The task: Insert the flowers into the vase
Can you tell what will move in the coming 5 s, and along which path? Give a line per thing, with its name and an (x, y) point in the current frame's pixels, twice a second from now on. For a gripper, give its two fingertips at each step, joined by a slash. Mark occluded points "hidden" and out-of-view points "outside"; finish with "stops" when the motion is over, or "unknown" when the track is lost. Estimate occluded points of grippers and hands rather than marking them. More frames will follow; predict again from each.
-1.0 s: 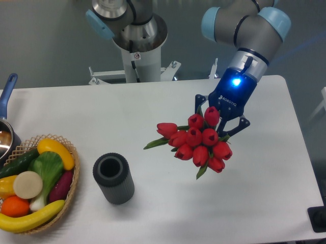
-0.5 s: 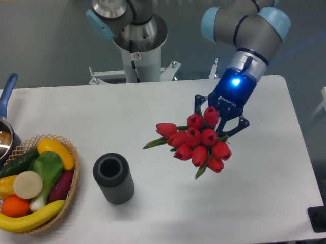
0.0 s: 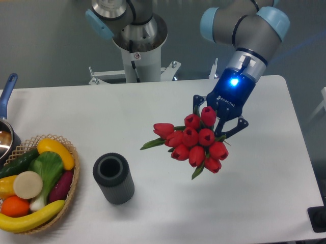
red tulip bouquet: (195, 141) (181, 135) (150, 121) (120, 107) (100, 107) (87, 116) (89, 134) (97, 151) (98, 158) (100, 162) (104, 164)
gripper: (208, 149)/(196, 143) (194, 152)/(182, 144) (161, 144)/(151, 134) (125, 130)/(116, 119) (103, 123)/(96, 111) (92, 138)/(85, 126) (93, 151)/(87, 139) (99, 163)/(92, 151) (102, 170)/(96, 158) (101, 174)/(95, 162) (102, 175)/(95, 163)

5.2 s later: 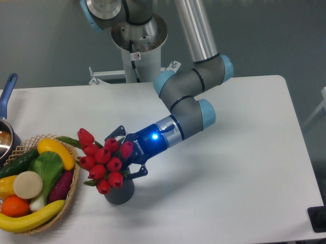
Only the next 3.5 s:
red tulip bouquet: (106, 165) (113, 163) stops
gripper: (106, 178)/(96, 159) (115, 180)/(101, 155) (121, 182)/(104, 153) (123, 179)/(105, 151) (134, 174)/(114, 148) (149, 166)/(129, 143) (203, 127)/(177, 114) (242, 102)/(213, 95)

